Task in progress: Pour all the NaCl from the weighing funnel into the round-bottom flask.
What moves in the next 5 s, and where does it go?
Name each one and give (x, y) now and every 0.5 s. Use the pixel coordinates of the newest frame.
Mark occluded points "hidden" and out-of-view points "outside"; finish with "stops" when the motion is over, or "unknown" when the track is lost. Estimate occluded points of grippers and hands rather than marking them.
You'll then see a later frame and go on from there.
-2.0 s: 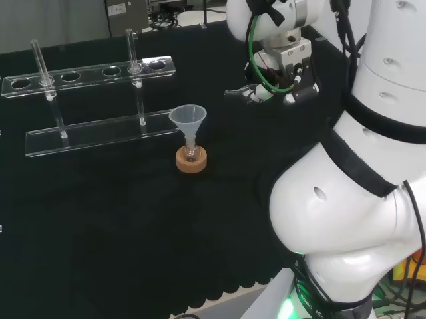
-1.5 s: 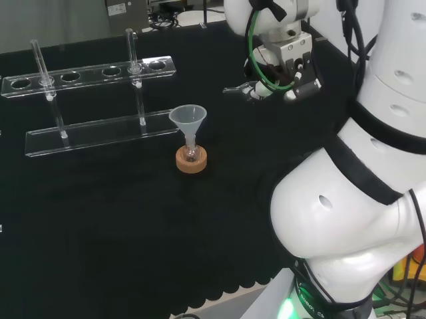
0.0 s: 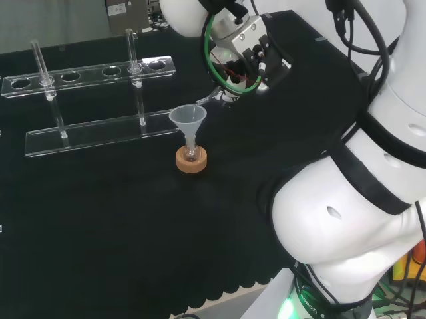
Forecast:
glass weighing funnel: (216, 94) (212, 93) (212, 95) (211, 96) (194, 83) (203, 79) (208, 94) (207, 99) (206, 100) hidden hidden
robot's hand: (227, 92) (222, 90) (223, 92) (222, 91) (204, 76) (217, 67) (223, 89) (219, 90) (219, 90) (219, 89) (217, 86)

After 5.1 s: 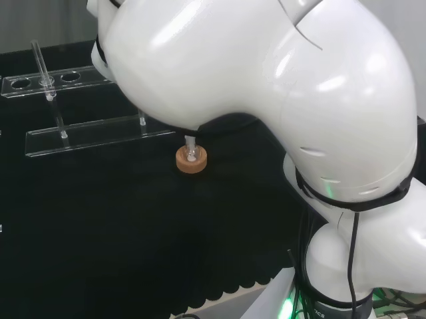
robot's hand: (217, 86) (217, 83) (216, 82) (215, 81) (211, 80) (212, 79) (211, 75) (209, 76) (206, 74) stops

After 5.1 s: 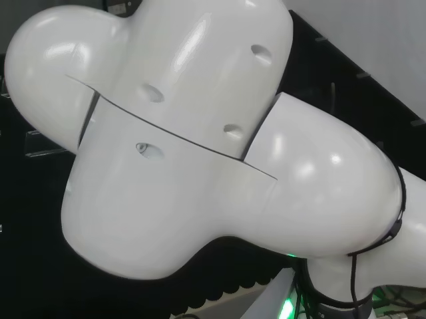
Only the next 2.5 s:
robot's hand: (206, 72) (207, 73) (209, 70) (213, 66) (216, 66) (219, 68)

